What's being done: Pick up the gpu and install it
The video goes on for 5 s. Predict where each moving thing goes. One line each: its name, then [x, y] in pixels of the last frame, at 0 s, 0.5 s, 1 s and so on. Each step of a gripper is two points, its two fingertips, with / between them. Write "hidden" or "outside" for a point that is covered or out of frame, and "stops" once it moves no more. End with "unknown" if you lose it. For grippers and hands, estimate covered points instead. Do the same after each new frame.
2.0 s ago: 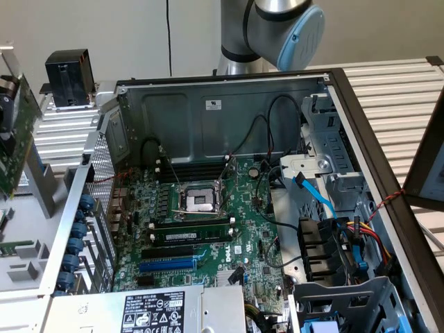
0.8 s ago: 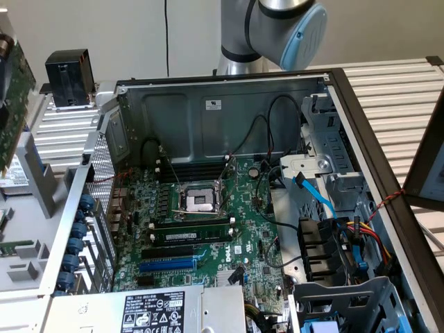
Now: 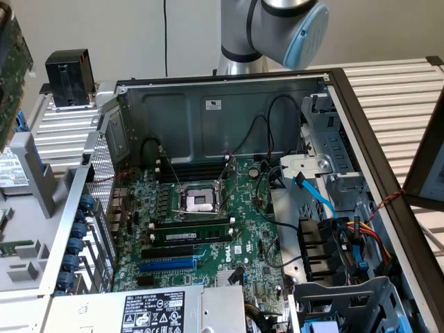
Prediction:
green graphics card with black fan: [2, 86] [4, 77] [7, 68] [16, 64] [30, 63] [47, 64] [67, 68] [87, 74] [106, 80] [125, 86] [145, 91]
black two-finger gripper: outside outside [1, 76]/[2, 75] [3, 69]/[14, 68] [17, 66]/[31, 65] [37, 66]/[51, 65] [59, 69]/[73, 68] [81, 73]/[96, 71] [100, 77]/[115, 75] [119, 81]/[135, 80] [139, 86]/[154, 85]

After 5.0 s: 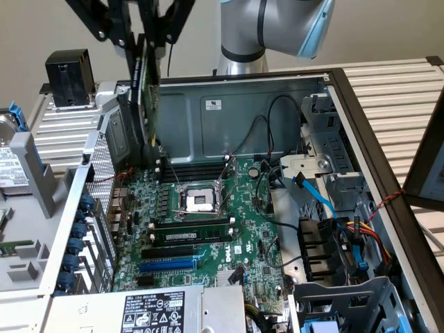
green graphics card with black fan: [145, 91] [162, 96] [174, 101] [178, 112] [179, 121] [179, 126] stops
black two-finger gripper: [139, 86]/[154, 85] [156, 93]/[172, 92] [167, 99]/[184, 98] [170, 110]/[187, 109] [171, 119]/[188, 119] [172, 125]/[189, 125] stops

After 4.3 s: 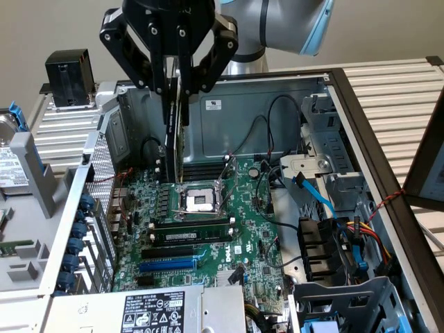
green graphics card with black fan: [175, 127] [177, 127] [179, 127] [181, 127] [181, 130] [182, 133] [181, 133] [180, 134] [179, 135] [177, 136] [175, 136]
black two-finger gripper: [167, 125]/[185, 126] [169, 125]/[187, 126] [171, 125]/[189, 126] [173, 126]/[191, 126] [173, 129]/[190, 129] [172, 133]/[189, 131] [171, 137]/[188, 133] [171, 140]/[188, 136] [170, 144]/[187, 138] [170, 146]/[186, 139] [170, 147]/[185, 140]

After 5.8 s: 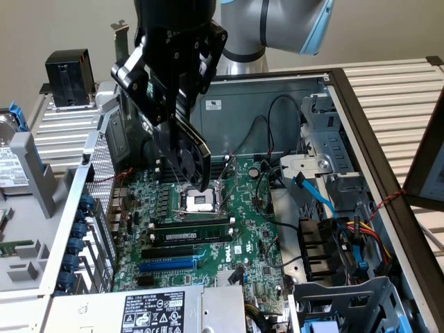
black two-finger gripper: [169, 150]/[184, 142] [170, 151]/[183, 142] [171, 151]/[183, 142] [172, 152]/[182, 142] [173, 153]/[182, 142] [176, 153]/[183, 142] [178, 153]/[184, 142] [179, 153]/[184, 142] [179, 153]/[183, 142] [181, 154]/[183, 143] [183, 155]/[184, 143]

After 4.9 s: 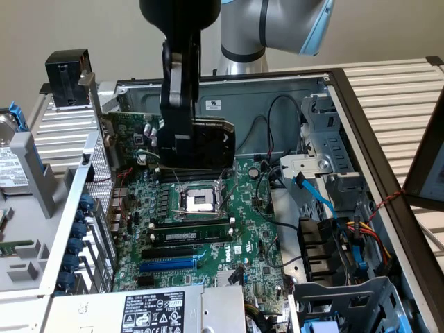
green graphics card with black fan: [166, 139] [170, 139] [171, 142] [169, 146] [168, 151] [168, 154] [168, 157] [170, 161] [170, 166] [170, 170] [167, 173]
black two-finger gripper: [182, 155]/[184, 144] [186, 154]/[186, 142] [187, 155]/[186, 143] [186, 158]/[185, 146] [184, 161]/[183, 149] [185, 163]/[184, 151] [185, 165]/[184, 154] [186, 170]/[184, 159] [186, 175]/[185, 164] [185, 180]/[184, 169] [182, 184]/[181, 173]

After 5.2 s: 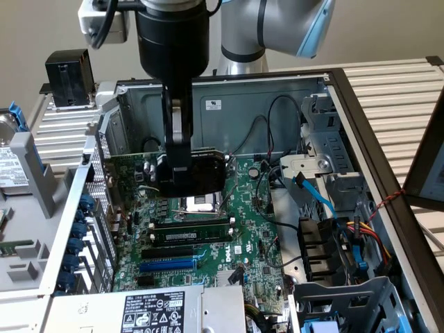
green graphics card with black fan: [166, 175] [165, 179] [164, 184] [163, 189] [162, 193] [162, 200] [163, 207] [164, 214] [164, 220] [164, 226] [163, 231]
black two-finger gripper: [181, 185]/[180, 174] [180, 190]/[179, 179] [178, 195]/[177, 184] [177, 200]/[176, 189] [175, 204]/[174, 194] [175, 211]/[175, 200] [176, 218]/[175, 207] [177, 224]/[176, 214] [177, 230]/[177, 220] [177, 236]/[176, 225] [175, 241]/[174, 231]

